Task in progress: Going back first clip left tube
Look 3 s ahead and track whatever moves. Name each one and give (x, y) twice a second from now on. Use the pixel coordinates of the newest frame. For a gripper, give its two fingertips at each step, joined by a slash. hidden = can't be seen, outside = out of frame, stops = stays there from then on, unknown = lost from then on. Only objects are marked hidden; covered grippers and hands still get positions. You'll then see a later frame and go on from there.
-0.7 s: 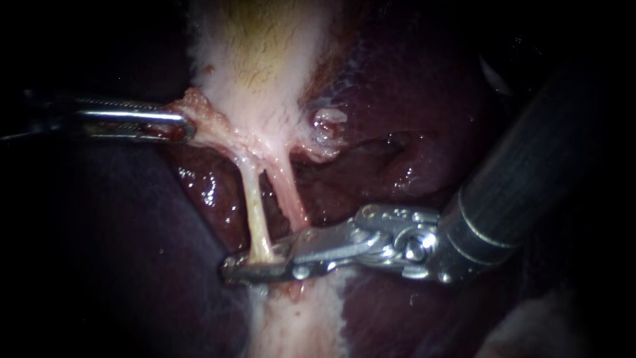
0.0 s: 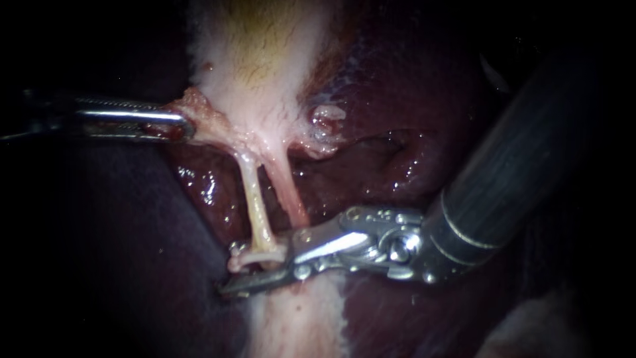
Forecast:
white surgical clip: (256, 258) (266, 232) (269, 236) (269, 237) (272, 237) (276, 238) (283, 239)
gallbladder with two tubes: (260, 87) (260, 86) (260, 87) (260, 87) (264, 86) (268, 85) (280, 86)
left gripper: (193, 124)/(191, 134) (194, 126)/(192, 136) (194, 132)/(192, 142) (194, 132)/(192, 142) (202, 129)/(200, 140) (213, 125)/(210, 136) (240, 132)/(237, 143)
right gripper: (233, 248)/(219, 291) (245, 216)/(235, 265) (285, 203)/(279, 258) (348, 184)/(347, 243) (370, 179)/(371, 240) (381, 178)/(382, 241) (381, 178)/(382, 241)

